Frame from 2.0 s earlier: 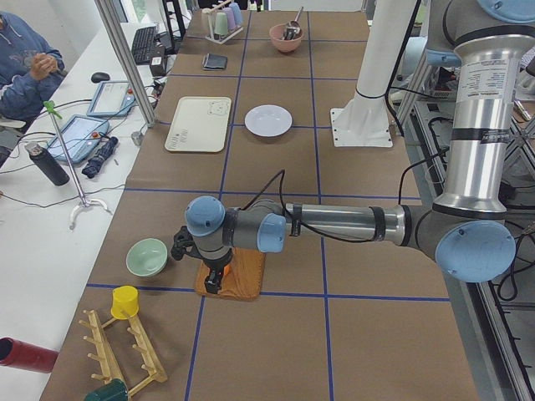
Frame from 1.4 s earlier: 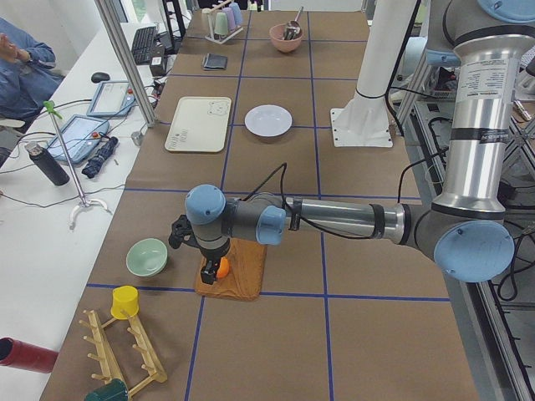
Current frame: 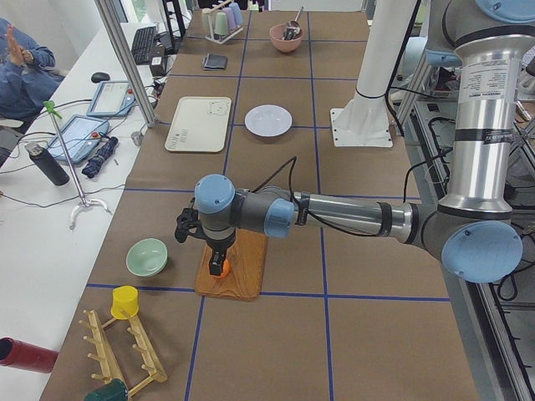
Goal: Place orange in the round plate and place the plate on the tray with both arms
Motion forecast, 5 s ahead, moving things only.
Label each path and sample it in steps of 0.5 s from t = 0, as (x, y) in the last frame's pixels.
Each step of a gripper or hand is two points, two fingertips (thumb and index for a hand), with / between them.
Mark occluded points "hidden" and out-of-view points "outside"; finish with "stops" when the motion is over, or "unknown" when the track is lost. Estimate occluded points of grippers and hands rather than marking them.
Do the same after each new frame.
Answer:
orange: (221, 267) (221, 267) (221, 267) (221, 267) (221, 267) (221, 267) (220, 248) (218, 218) (220, 186) (241, 134) (251, 127)
human hand on the left: (17, 43)/(10, 25) (22, 47)/(25, 35) (30, 51)/(42, 49) (29, 61)/(38, 64) (33, 69)/(41, 74) (39, 76)/(49, 83) (37, 75)/(47, 81) (32, 69)/(41, 74) (27, 63)/(35, 68) (26, 61)/(35, 66) (24, 60)/(33, 63)
human hand on the right: (22, 50)/(17, 50) (29, 52)/(25, 58) (38, 57)/(34, 66) (35, 59)/(33, 67) (37, 63)/(36, 71) (43, 68)/(42, 77) (41, 65)/(40, 75) (35, 59)/(33, 68) (29, 54)/(26, 62) (28, 54)/(24, 60) (27, 53)/(23, 58)
robot's left gripper: (219, 270)/(227, 242) (220, 268)/(229, 241) (214, 271)/(226, 247) (211, 275)/(224, 253) (211, 276)/(223, 255) (213, 275)/(224, 253) (214, 276)/(225, 256) (209, 261)/(217, 244) (217, 195)/(219, 180) (243, 141)/(242, 129) (259, 121)/(258, 111)
robot's right gripper: (261, 11)/(255, 4) (262, 13)/(257, 7) (263, 14)/(257, 8) (263, 16)/(257, 10) (263, 16)/(257, 10) (263, 16)/(257, 10) (263, 17)/(257, 11) (262, 18)/(256, 12) (261, 20)/(255, 14) (259, 26)/(253, 20) (258, 35)/(252, 30)

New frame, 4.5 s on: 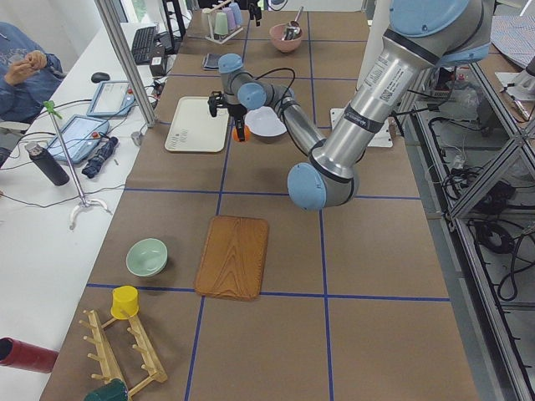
orange: (241, 134) (251, 127) (262, 120) (265, 119) (265, 119) (265, 119) (265, 119) (265, 119) (265, 119) (265, 119) hidden
human hand on the left: (26, 61)/(35, 66) (24, 60)/(33, 63) (22, 59)/(31, 61) (20, 57)/(29, 58) (17, 57)/(27, 57) (15, 57)/(24, 57) (19, 57)/(28, 57) (22, 59)/(32, 60) (21, 60)/(31, 63) (16, 60)/(26, 66) (7, 58)/(17, 66)
human hand on the right: (28, 54)/(24, 60) (27, 53)/(23, 58) (26, 51)/(22, 56) (25, 50)/(21, 55) (26, 49)/(21, 54) (28, 48)/(23, 53) (30, 50)/(25, 55) (31, 54)/(27, 59) (34, 58)/(34, 67) (35, 60)/(39, 71) (32, 54)/(36, 63)
robot's left gripper: (243, 141)/(242, 129) (259, 121)/(258, 111) (264, 124)/(263, 114) (267, 125)/(266, 116) (267, 124)/(266, 114) (267, 125)/(266, 113) (262, 121)/(261, 108) (254, 125)/(253, 109) (245, 130)/(243, 113) (234, 142)/(234, 124) (228, 156)/(229, 138)
robot's right gripper: (259, 26)/(253, 20) (258, 35)/(252, 29) (256, 40)/(252, 35) (257, 45)/(253, 39) (257, 50)/(254, 45) (257, 55)/(254, 50) (257, 61)/(256, 57) (262, 74)/(262, 71) (267, 81)/(268, 82) (271, 89)/(273, 94) (273, 93)/(277, 100)

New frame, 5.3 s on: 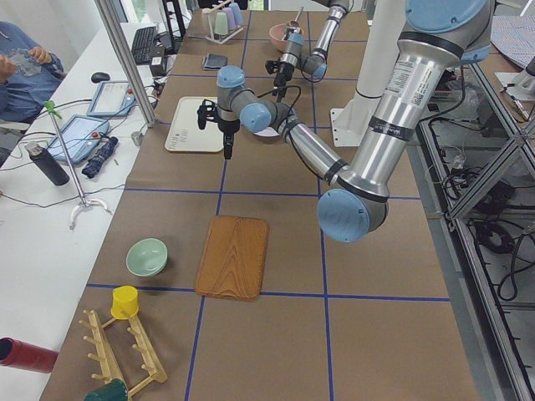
white round plate: (268, 120) (268, 120) (268, 120) (268, 121) (266, 124) (265, 125) (257, 120) (245, 116) (224, 115) (204, 114) (203, 116)
human hand on the right: (31, 51)/(35, 58) (31, 50)/(35, 57) (31, 49)/(34, 56) (30, 48)/(33, 55) (31, 50)/(34, 57) (48, 76)/(49, 85) (54, 79)/(54, 87) (58, 80)/(57, 88) outside outside outside
robot's right gripper: (274, 96)/(278, 103) (273, 99)/(277, 105) (270, 101)/(274, 108) (269, 105)/(273, 111) (269, 109)/(271, 111) (270, 109)/(270, 109) (268, 105)/(268, 105) (254, 95)/(254, 96) (227, 96)/(228, 97) (213, 100)/(214, 100) (208, 101)/(209, 101)

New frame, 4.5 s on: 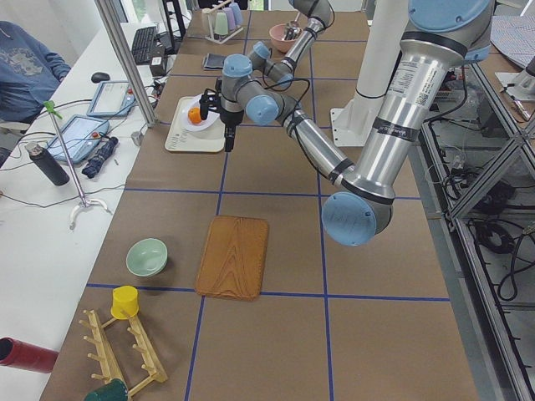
robot's left gripper: (228, 151)/(229, 133) (227, 150)/(228, 131) (227, 150)/(228, 131) (227, 151)/(228, 132) (227, 153)/(228, 135) (227, 156)/(228, 137) (226, 157)/(228, 138) (220, 169)/(225, 151) (211, 186)/(221, 168) (206, 208)/(218, 187) (205, 226)/(218, 203)
robot's right gripper: (214, 100)/(214, 100) (208, 101)/(209, 101) (211, 105)/(211, 105) (213, 105)/(220, 110) (226, 100)/(236, 109) (240, 93)/(250, 101) (246, 82)/(254, 86) (244, 70)/(248, 70) (244, 52)/(244, 48) (244, 33)/(241, 27) (246, 19)/(242, 12)

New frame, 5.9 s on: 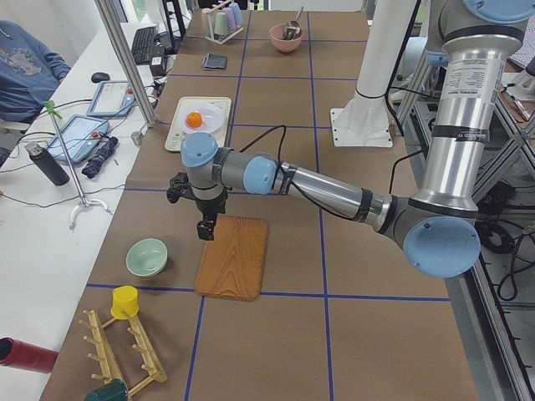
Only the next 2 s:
robot's left gripper: (211, 239)/(222, 214) (214, 245)/(223, 220) (220, 256)/(228, 230) (225, 266)/(233, 239) (226, 271)/(236, 243)

